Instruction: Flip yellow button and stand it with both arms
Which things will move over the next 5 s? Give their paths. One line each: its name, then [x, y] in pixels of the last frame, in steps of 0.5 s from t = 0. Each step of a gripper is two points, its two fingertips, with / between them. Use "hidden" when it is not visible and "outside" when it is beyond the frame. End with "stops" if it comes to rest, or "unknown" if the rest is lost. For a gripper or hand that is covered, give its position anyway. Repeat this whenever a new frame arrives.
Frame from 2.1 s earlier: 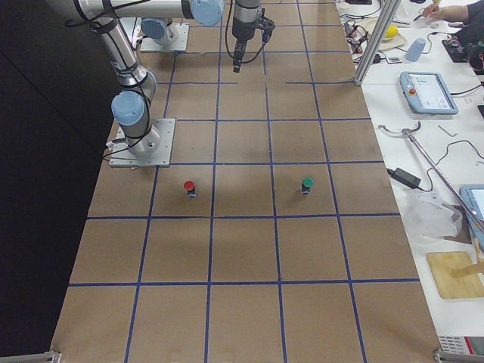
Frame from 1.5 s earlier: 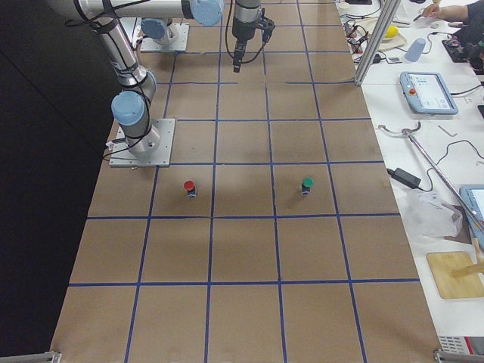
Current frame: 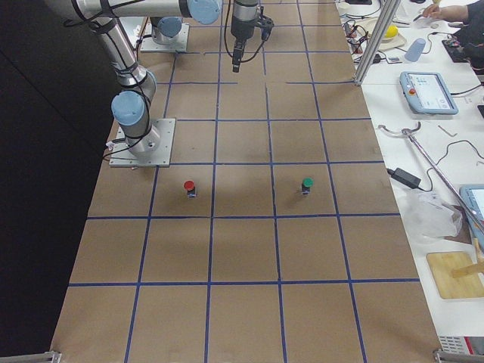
robot's left gripper: outside outside [251, 0]/[242, 7] [253, 3]/[245, 10] [251, 7]/[246, 11] [250, 8]/[246, 10] [248, 11]/[245, 12] [250, 17]/[248, 17] [254, 21]/[254, 20] [257, 15]/[258, 11] [257, 11]/[258, 5]
robot's right gripper: [240, 58]/[236, 71] [240, 58]/[236, 71] [240, 57]/[235, 71] [240, 57]/[236, 71] [240, 57]/[236, 71] [240, 58]/[236, 71] [240, 61]/[235, 75] [250, 64]/[241, 79] [261, 51]/[246, 67] [268, 29]/[249, 42] [268, 25]/[249, 37]

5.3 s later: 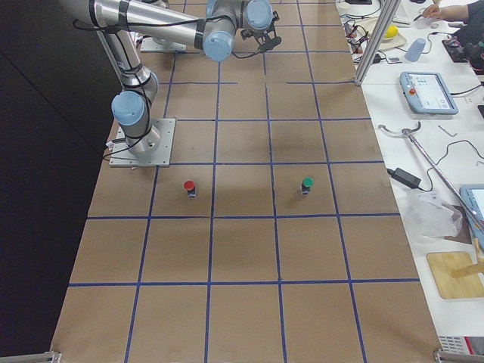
robot's left gripper: [257, 10]/[258, 3] [258, 8]/[259, 1] [258, 7]/[259, 1] [258, 7]/[259, 1] [258, 7]/[258, 0] [258, 7]/[258, 0] [257, 8]/outside [257, 9]/outside [260, 11]/outside [260, 11]/[261, 6] [257, 4]/[258, 8]
robot's right gripper: [270, 24]/[250, 34] [265, 12]/[246, 23] [266, 5]/[247, 17] [265, 5]/[248, 16] [264, 9]/[250, 17] [263, 10]/[252, 16] [263, 10]/[254, 15] [263, 10]/[255, 15] [274, 21]/[266, 26] [277, 50]/[270, 57] [275, 89]/[273, 98]

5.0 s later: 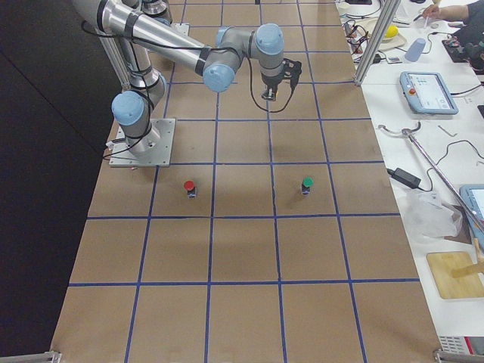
yellow push button: [267, 95] [267, 127] [264, 155] [257, 177] [254, 184] [253, 183] stops
robot's left gripper: [257, 4]/[258, 8] outside outside outside outside outside stops
robot's right gripper: [275, 89]/[273, 98] [273, 128]/[275, 136] [267, 158]/[270, 165] [261, 175]/[264, 182] [259, 174]/[263, 181] [259, 175]/[262, 182] [257, 175]/[260, 183] [255, 177]/[259, 184] [253, 175]/[258, 186] [251, 171]/[257, 189] [255, 154]/[257, 174]

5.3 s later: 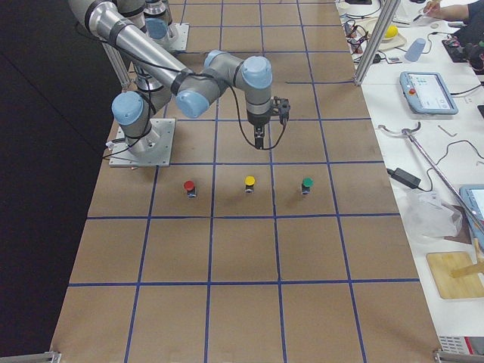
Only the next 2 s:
robot's right gripper: [260, 127]/[259, 146] [255, 72]/[253, 89] [242, 54]/[241, 68] [245, 54]/[244, 68] [246, 58]/[244, 73]

